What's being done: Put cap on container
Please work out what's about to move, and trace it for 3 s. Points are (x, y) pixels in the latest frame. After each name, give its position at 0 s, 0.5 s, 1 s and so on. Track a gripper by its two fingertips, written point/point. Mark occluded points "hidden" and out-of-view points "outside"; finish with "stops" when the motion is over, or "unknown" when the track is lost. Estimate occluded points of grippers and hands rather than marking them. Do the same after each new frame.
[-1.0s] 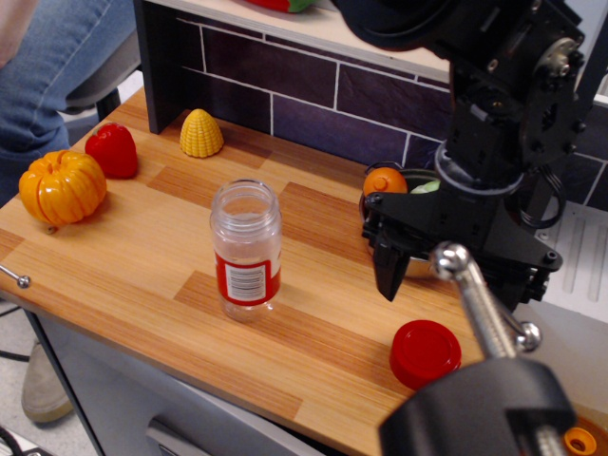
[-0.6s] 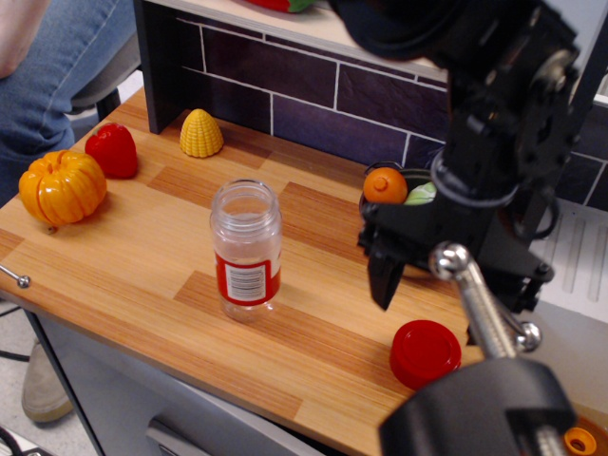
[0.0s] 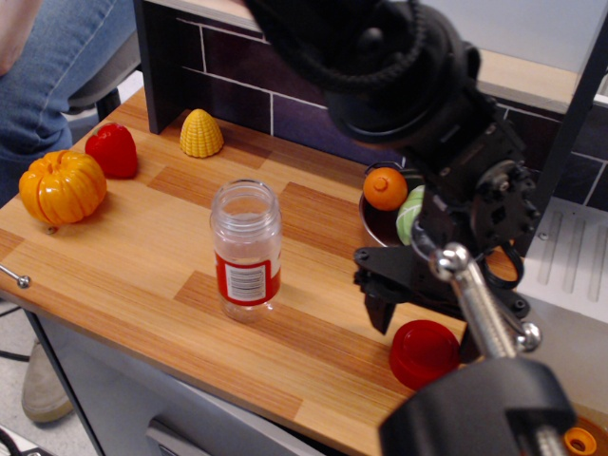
red cap: (425, 355) (428, 347) (433, 311) (369, 225) (286, 178) (251, 178) (244, 186)
black robot gripper: (381, 332)/(467, 361) (390, 335)/(470, 358) (397, 297)/(477, 321) (337, 213)/(417, 240) (263, 171)/(328, 202) (233, 168)/(290, 206) (228, 174)/(284, 215)

